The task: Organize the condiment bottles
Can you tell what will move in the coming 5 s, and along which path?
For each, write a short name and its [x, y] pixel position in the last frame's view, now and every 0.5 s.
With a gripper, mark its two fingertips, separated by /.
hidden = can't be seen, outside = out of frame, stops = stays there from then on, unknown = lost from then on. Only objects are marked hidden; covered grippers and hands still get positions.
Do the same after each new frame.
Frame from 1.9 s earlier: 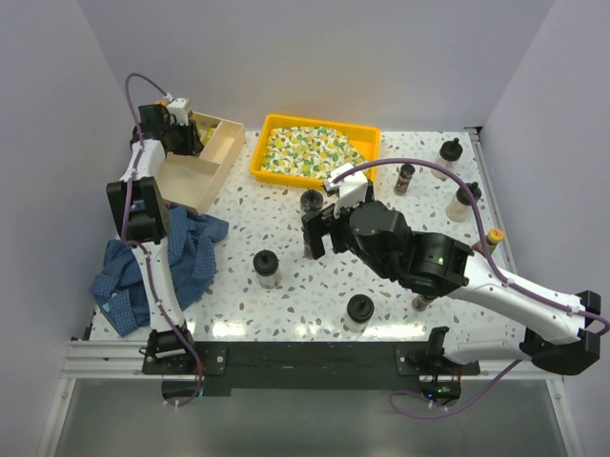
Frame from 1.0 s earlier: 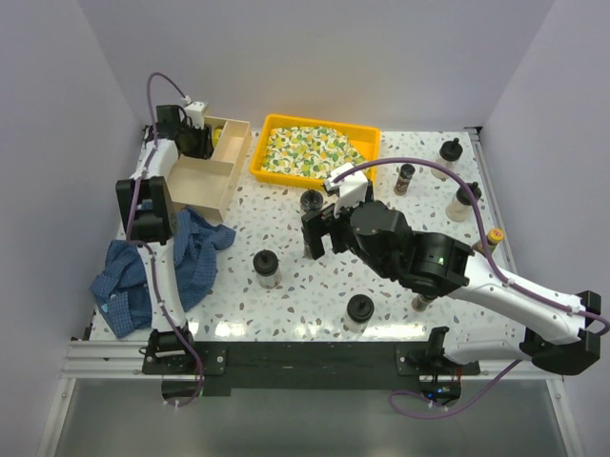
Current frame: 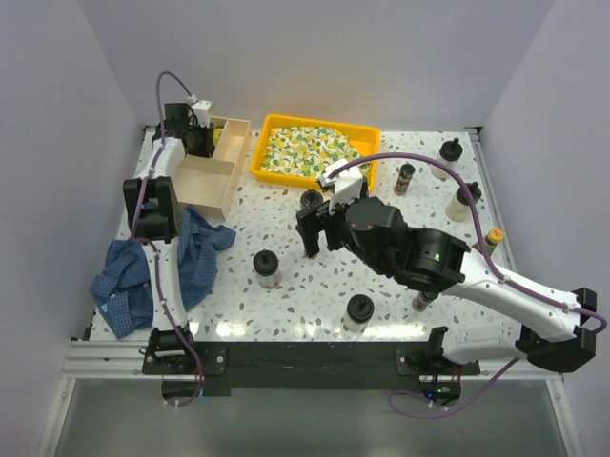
robot's left gripper: [209, 150]/[215, 152] [200, 140]/[202, 140] [204, 145]/[215, 146] [208, 151]/[217, 152] [208, 149]/[209, 149] [205, 139]/[223, 140] [203, 137]/[213, 136] [208, 145]/[217, 144] [209, 147]/[219, 147] [207, 147]/[216, 147] [204, 147]/[217, 147]

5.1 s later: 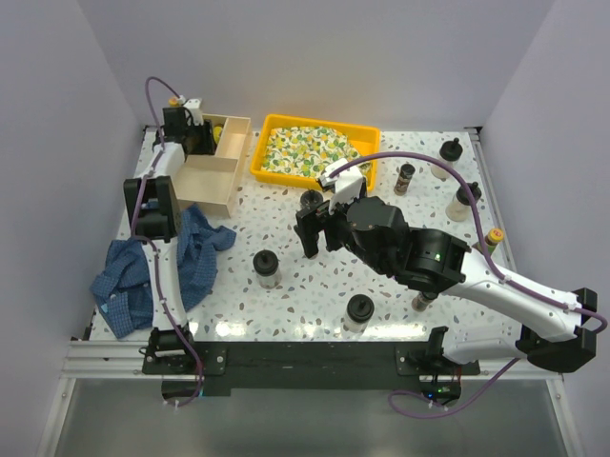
robot's left gripper: [204, 148]/[217, 147] [208, 147]/[217, 148] [209, 145]/[219, 146] [211, 144]/[221, 145] [210, 143]/[219, 144] [208, 146]/[218, 147] [205, 146]/[215, 147] [204, 143]/[214, 144] [206, 138]/[215, 139] [202, 131]/[219, 133] [181, 111]/[203, 112]
robot's right gripper: [297, 225]/[332, 203] [295, 225]/[330, 202] [294, 225]/[329, 202] [303, 226]/[338, 203] [307, 227]/[342, 205] [307, 227]/[342, 205] [312, 228]/[346, 206] [317, 229]/[351, 208] [318, 229]/[352, 207] [318, 229]/[352, 207] [323, 229]/[357, 207]

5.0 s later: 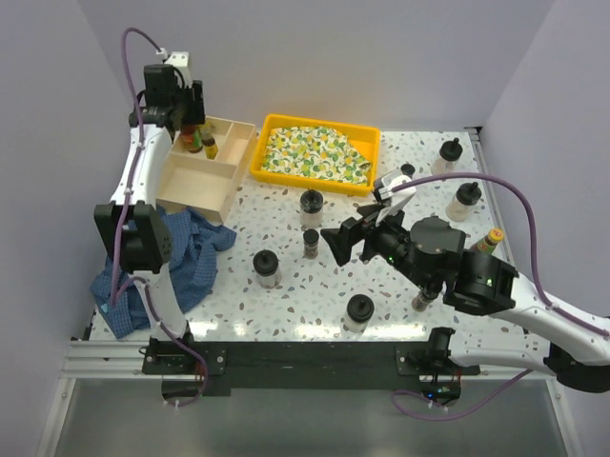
wooden compartment organizer: [208, 168] [203, 168] [201, 168] [194, 165] [186, 164] stops
yellow-capped red sauce bottle: [479, 252] [479, 252] [479, 252] [479, 252] [479, 252] [479, 252] [479, 252] [479, 252] [479, 252] [479, 252] [467, 247]
robot's left gripper: [181, 113]/[203, 114] [237, 179]/[251, 181] [236, 191]/[247, 192] [222, 177]/[234, 178] [225, 165]/[244, 167] [226, 140]/[255, 147] [223, 177]/[251, 179] [228, 180]/[255, 179] [223, 178]/[251, 177] stops
robot's right gripper: [324, 229]/[358, 208] [329, 237]/[362, 216] [338, 238]/[370, 217] [337, 238]/[370, 217] [326, 238]/[360, 218] [347, 220]/[384, 215] [450, 178]/[486, 195] [492, 210]/[525, 233] [484, 220]/[517, 240] [477, 222]/[508, 240] [485, 223]/[497, 229]

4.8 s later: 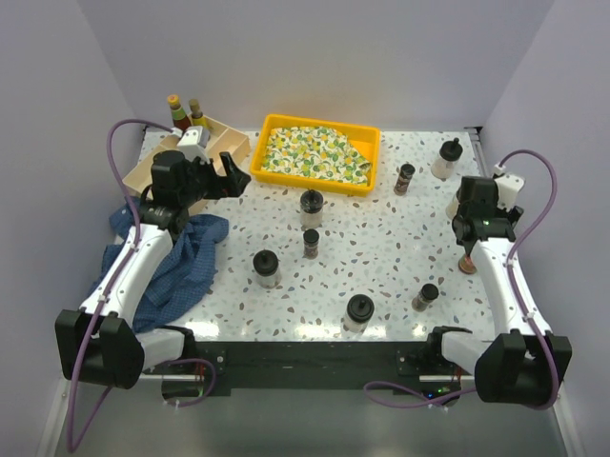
yellow-capped red sauce bottle: [478, 251] [453, 242] [410, 226] [379, 227] [375, 225] [375, 225] [375, 225] [372, 223] [324, 165] [245, 127] [208, 122]
robot's left gripper: [221, 178]/[249, 177] [220, 175]/[248, 176] [212, 171]/[242, 172] [214, 169]/[242, 171] [265, 150]/[292, 159] [343, 181]/[364, 194] [371, 190]/[391, 206] [376, 200]/[384, 207] [351, 143]/[362, 150] [217, 90]/[230, 92] [193, 95]/[205, 95]
robot's right gripper: [480, 223]/[503, 235] [477, 223]/[490, 228] [413, 204]/[427, 205] [380, 204]/[393, 203] [374, 187]/[406, 185] [465, 162]/[506, 174] [468, 172]/[509, 185] [469, 174]/[511, 187] [468, 178]/[509, 190] [444, 185]/[484, 193] [435, 184]/[475, 190]

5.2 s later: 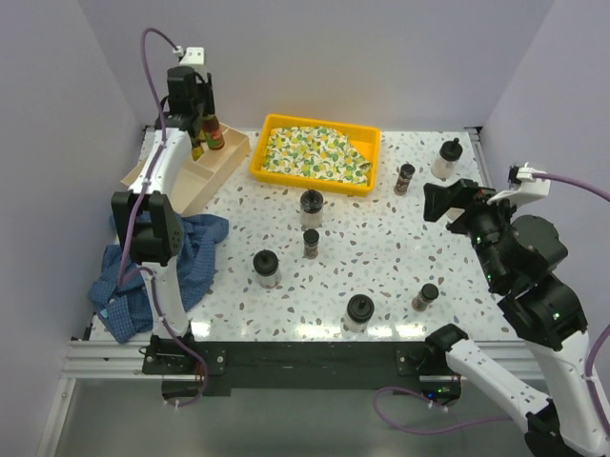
yellow-capped red sauce bottle: [211, 125] [209, 119] [205, 119] [201, 123] [198, 126] [198, 126] hidden hidden [198, 126] stops
black-lidded clear shaker jar: [267, 268] [267, 268] [267, 268] [267, 268] [267, 268] [267, 268] [267, 268] [267, 268] [267, 268] [267, 268] [264, 251]
robot's left gripper: [197, 97]/[209, 97] [194, 92]/[206, 92] [192, 88]/[203, 88] [187, 88]/[198, 87] [188, 104]/[199, 104] [176, 99]/[207, 99] [187, 103]/[221, 104] [240, 186]/[270, 195] [245, 244]/[276, 257] [260, 261]/[283, 272] [256, 238]/[278, 247]
robot's right gripper: [428, 183]/[468, 189] [419, 181]/[459, 186] [411, 178]/[450, 183] [402, 176]/[441, 180] [404, 175]/[443, 179] [408, 176]/[447, 180] [396, 199]/[434, 201] [391, 217]/[427, 215] [387, 220]/[422, 218] [387, 220]/[422, 218] [384, 226]/[418, 223]

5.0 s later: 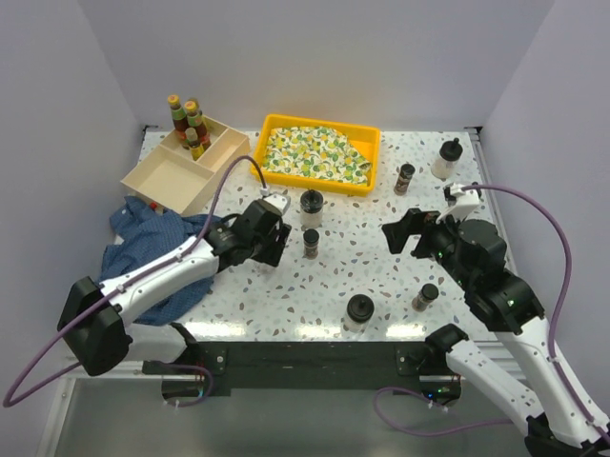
black-lidded clear shaker jar: [267, 254] [188, 182] [169, 166] [161, 159] stops
robot's left gripper: [256, 245]/[277, 254] [176, 174]/[200, 169] [139, 157]/[160, 149] [149, 158]/[168, 151] [147, 153]/[167, 147] [131, 126]/[161, 116] [200, 129]/[234, 130] [270, 190]/[297, 203] [301, 190]/[327, 204] [301, 192]/[325, 205] [295, 196]/[315, 205]
robot's right gripper: [384, 225]/[418, 223] [386, 228]/[419, 225] [383, 228]/[416, 226] [383, 222]/[415, 221] [379, 220]/[411, 219] [382, 220]/[414, 219] [375, 228]/[408, 228] [381, 236]/[414, 234] [387, 239]/[420, 236] stops

